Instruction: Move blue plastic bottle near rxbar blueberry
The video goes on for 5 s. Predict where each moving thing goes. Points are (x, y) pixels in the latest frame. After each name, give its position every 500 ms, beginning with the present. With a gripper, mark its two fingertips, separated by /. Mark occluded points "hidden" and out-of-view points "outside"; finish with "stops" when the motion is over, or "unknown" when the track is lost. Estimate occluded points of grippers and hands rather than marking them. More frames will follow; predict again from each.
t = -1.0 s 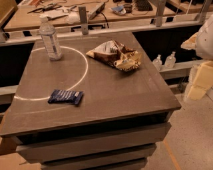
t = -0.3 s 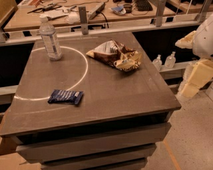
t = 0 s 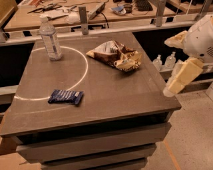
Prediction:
clear plastic bottle with blue label: (50, 39) (50, 39) (50, 39) (50, 39) (50, 39) (50, 39) (50, 39) (50, 39) (50, 39) (49, 39) (46, 37)
robot gripper: (167, 94)/(166, 42) (143, 86)/(148, 40) (123, 76)/(130, 32) (113, 75)/(122, 33) (95, 72)/(107, 35) (81, 68)/(94, 34) (66, 64)/(80, 34) (53, 60)/(68, 32) (45, 56)/(62, 30) (42, 48)/(52, 34) (40, 45)/(49, 33)

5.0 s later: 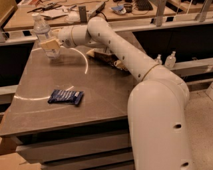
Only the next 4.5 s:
clear plastic bottle with blue label: (46, 37) (50, 39) (57, 44) (67, 56) (69, 61) (70, 64) (71, 65) stops
robot gripper: (40, 45)/(49, 33) (45, 47)/(53, 33) (52, 53)/(60, 38) (63, 66)/(70, 48) (66, 71)/(73, 53) (67, 75)/(74, 55) (68, 78)/(74, 55) (72, 82)/(75, 54) (82, 87)/(77, 50) (88, 83)/(85, 44)

